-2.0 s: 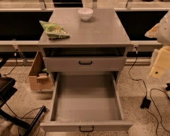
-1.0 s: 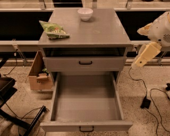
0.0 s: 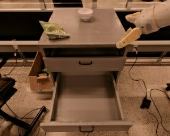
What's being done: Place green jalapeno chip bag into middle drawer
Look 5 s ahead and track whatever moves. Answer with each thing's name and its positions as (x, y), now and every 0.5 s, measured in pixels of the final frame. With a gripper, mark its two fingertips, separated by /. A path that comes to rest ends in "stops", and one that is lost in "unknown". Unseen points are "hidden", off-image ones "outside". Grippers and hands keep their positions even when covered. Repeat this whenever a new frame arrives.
green jalapeno chip bag: (54, 30) (54, 30) (54, 30) (54, 30) (54, 30) (54, 30) (54, 30) (54, 29) (55, 27) (59, 25) (70, 19)
robot gripper: (117, 46)/(126, 17) (107, 44)/(114, 19) (87, 37)/(94, 18) (74, 33)/(82, 13) (65, 33)/(75, 14) (59, 35)/(69, 17) (53, 37)/(62, 20) (55, 37)/(58, 28) (56, 36)/(57, 32) (59, 33)/(61, 29) (70, 27)/(71, 23)

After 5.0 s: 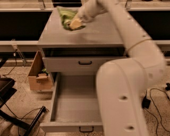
green jalapeno chip bag: (70, 19) (77, 34) (85, 49) (90, 65) (86, 75) (78, 82) (70, 92) (74, 95) (78, 99) (80, 102) (81, 104)
robot gripper: (70, 27)/(71, 23) (79, 42)/(79, 38) (88, 57)/(87, 52) (94, 73)/(92, 68) (89, 82)/(88, 78) (80, 89)/(80, 85) (71, 98)/(71, 94) (74, 100)/(74, 96) (76, 104)/(77, 100) (78, 107)/(78, 103) (77, 108)/(80, 101)

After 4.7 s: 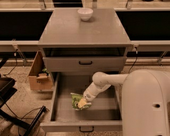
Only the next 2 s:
green jalapeno chip bag: (80, 102) (81, 105) (82, 106) stops
robot gripper: (78, 107)/(78, 103) (76, 109)/(81, 100) (75, 110)/(83, 97) (76, 109)/(84, 94) (79, 106)/(87, 90)

